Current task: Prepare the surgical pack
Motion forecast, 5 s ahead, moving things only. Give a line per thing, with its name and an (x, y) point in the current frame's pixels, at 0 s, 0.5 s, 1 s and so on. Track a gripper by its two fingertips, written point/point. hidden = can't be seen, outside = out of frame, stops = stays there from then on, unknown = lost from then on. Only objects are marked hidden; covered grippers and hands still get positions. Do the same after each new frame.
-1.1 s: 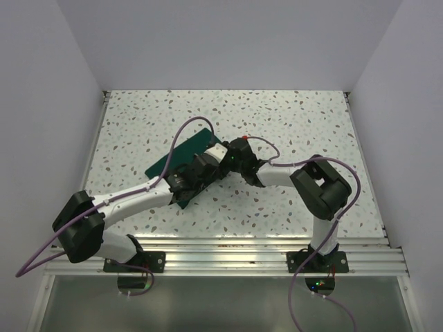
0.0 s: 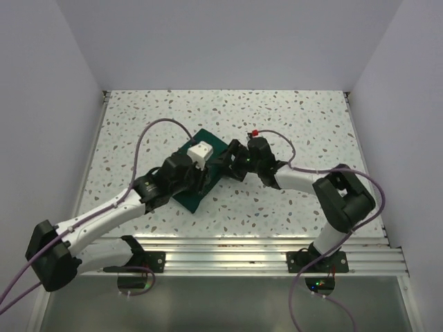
dark green folded surgical cloth: (195, 170) (195, 170) (195, 170) (196, 169) (198, 164) (200, 158) (203, 158) stops
robot's left gripper: (201, 174)/(210, 179) (195, 168)/(195, 168) (211, 187)/(211, 187) (205, 191)/(205, 191) (208, 192)/(208, 192) (197, 197)/(197, 197) (184, 180)/(184, 180) (169, 159)/(171, 159) (170, 162)/(170, 162) (165, 159)/(166, 159) (155, 152)/(171, 148)
robot's right gripper: (211, 162)/(223, 172) (209, 160)/(210, 160) (214, 178)/(214, 179) (224, 174)/(225, 174) (215, 162)/(216, 163) (222, 168)/(223, 169) (225, 163)/(227, 163) (221, 158)/(222, 158) (225, 166)/(226, 167) (230, 148)/(231, 149) (244, 154)/(261, 162)

